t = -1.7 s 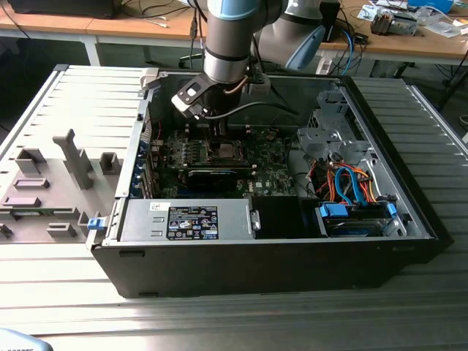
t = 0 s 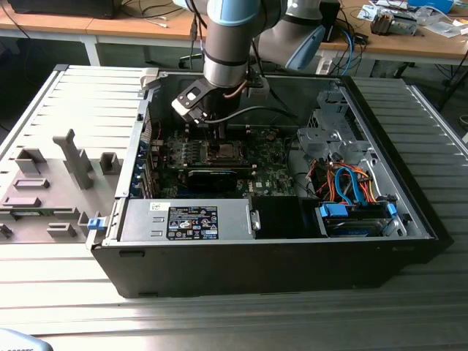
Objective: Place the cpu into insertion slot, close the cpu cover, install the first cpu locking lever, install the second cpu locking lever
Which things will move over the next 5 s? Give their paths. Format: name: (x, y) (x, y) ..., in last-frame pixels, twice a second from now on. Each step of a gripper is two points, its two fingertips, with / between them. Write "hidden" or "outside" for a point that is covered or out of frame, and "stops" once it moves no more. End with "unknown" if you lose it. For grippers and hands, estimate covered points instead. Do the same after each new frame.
metal CPU socket cover: (212, 146) (215, 146) (220, 148) (223, 150) stops
gripper: (215, 152)/(215, 152) (215, 153)/(215, 152) (223, 153)/(223, 152) (226, 149)/(226, 148) (226, 143)/(226, 143) (226, 139)/(226, 139) (226, 135)/(226, 134) stops

